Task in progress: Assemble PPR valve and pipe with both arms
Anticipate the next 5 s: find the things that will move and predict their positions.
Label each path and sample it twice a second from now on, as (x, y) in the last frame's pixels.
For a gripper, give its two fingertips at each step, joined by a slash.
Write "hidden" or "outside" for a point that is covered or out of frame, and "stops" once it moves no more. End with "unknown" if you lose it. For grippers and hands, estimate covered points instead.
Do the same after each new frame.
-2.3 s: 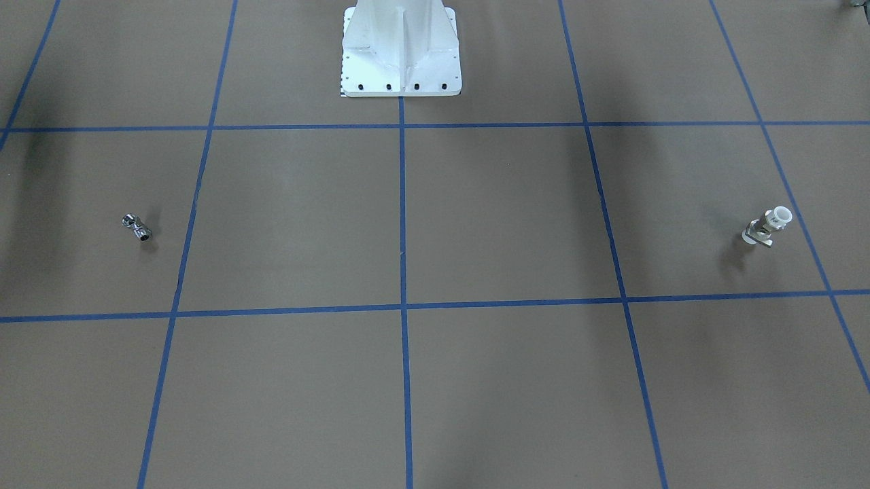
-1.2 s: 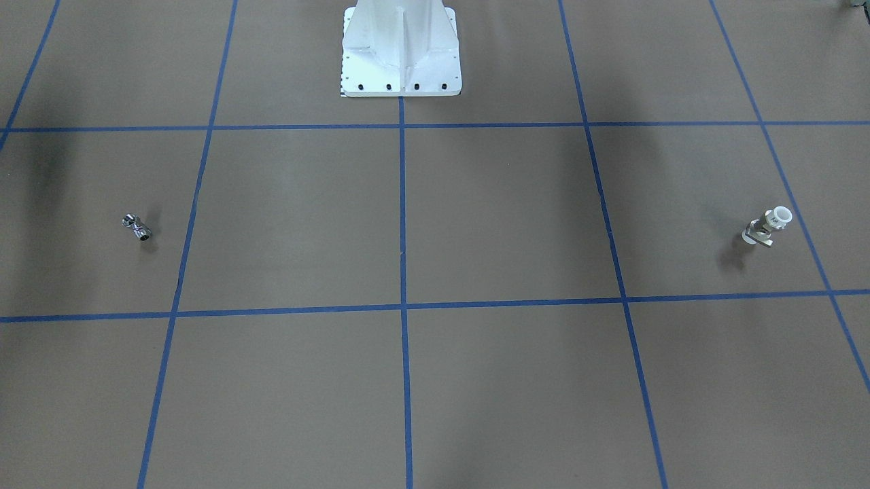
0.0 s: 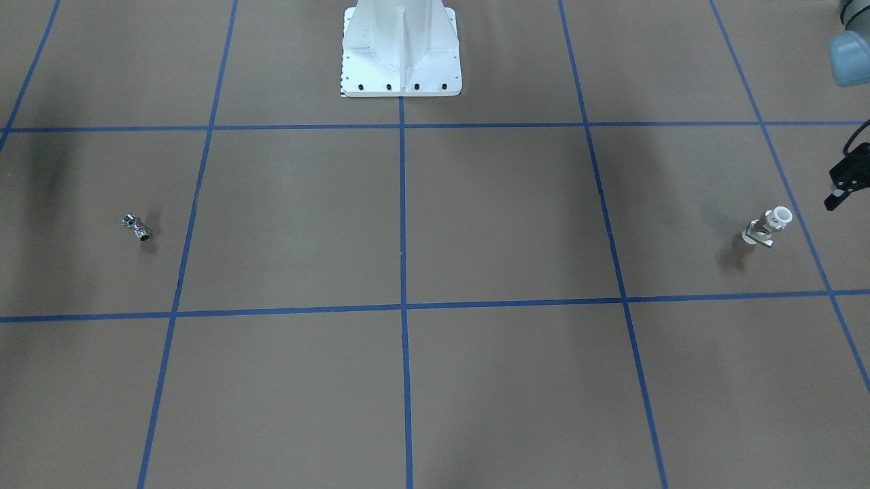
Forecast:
white PPR valve with handle: (767, 227) (767, 227) (767, 227) (767, 227) (767, 227) (767, 227) (768, 227) (757, 230) (737, 234) (609, 236) (486, 238)
robot's left gripper: outside/(815, 210) (829, 215)/(780, 203) (812, 220)/(763, 210) (803, 228)/(755, 217) (797, 237)/(753, 226) (796, 235)/(752, 223) (792, 235)/(753, 224) (777, 234)/(754, 227) (739, 249)/(715, 242) (623, 263)/(599, 262) (500, 239)/(476, 244)

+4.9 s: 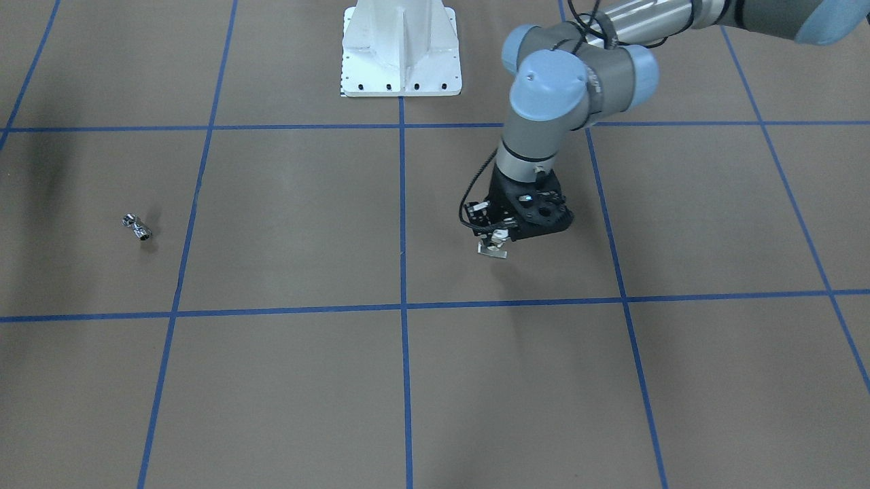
white PPR valve with handle: (496, 238) (412, 240) (400, 243) stops
robot's left gripper: (513, 242)/(490, 246) (422, 241)/(399, 249) (415, 246)/(392, 254) (420, 248)/(397, 255) (418, 247)/(395, 253) (416, 243)/(393, 249) (421, 241)/(387, 249) (426, 233)/(377, 241) (505, 207)/(451, 205) (665, 193)/(604, 179) (860, 190)/(791, 171)
robot's right gripper: outside outside outside outside outside outside outside outside outside outside (73, 230)/(18, 238)

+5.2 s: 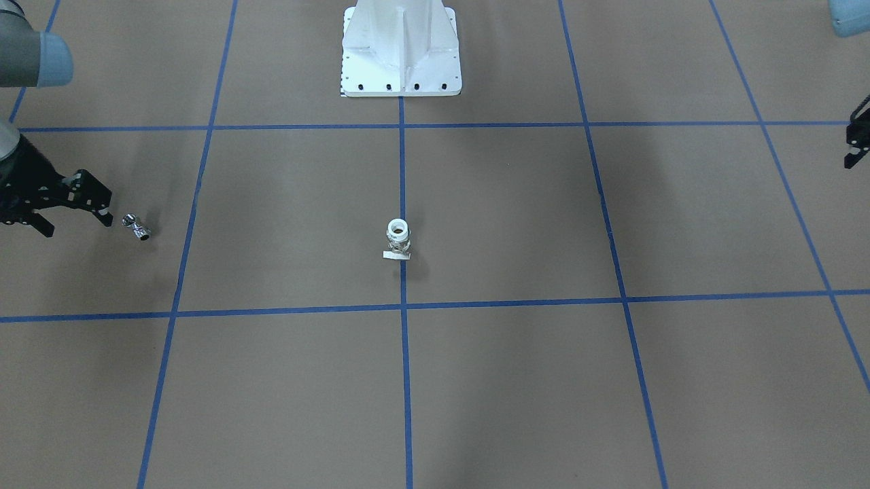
small chrome pipe fitting: (136, 227) (136, 227) (136, 227) (136, 227) (136, 227) (136, 227) (142, 234) (151, 243) (177, 245) (245, 236) (312, 226)
robot's left gripper: outside/(851, 165) outside outside outside outside outside outside outside outside outside outside
robot's right gripper: (107, 224)/(52, 234) (150, 208)/(98, 222) (153, 209)/(106, 224) (155, 221)/(118, 232) (149, 222)/(120, 231) (148, 223)/(124, 231) (145, 226)/(129, 231) (148, 230)/(132, 236) (177, 247)/(159, 252) (229, 239)/(210, 240) (315, 224)/(298, 219)

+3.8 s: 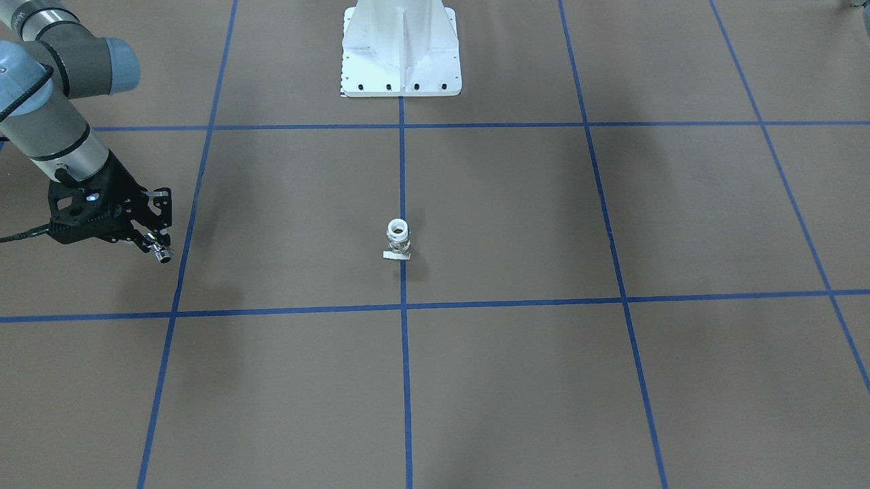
small chrome pipe fitting: (156, 249) (224, 239) (291, 229) (352, 222) (388, 223) stops
robot's right gripper: (166, 244)/(149, 249) (209, 243)/(190, 245) (290, 228)/(272, 225) (371, 223)/(355, 215) (399, 225)/(385, 217) stops

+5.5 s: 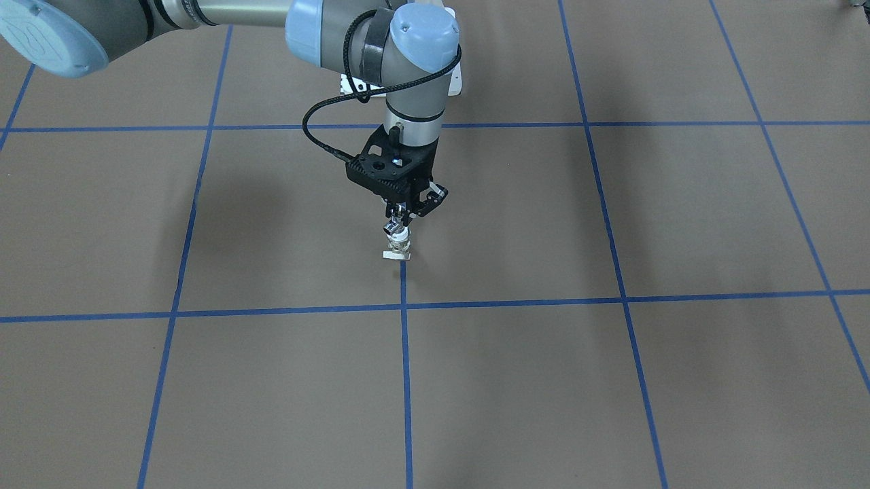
robot's right gripper: (405, 225)/(391, 218) (405, 229)/(388, 221) (418, 234)/(376, 216) (394, 251)/(338, 234) (231, 292)/(161, 281) (27, 298)/outside outside outside outside stops

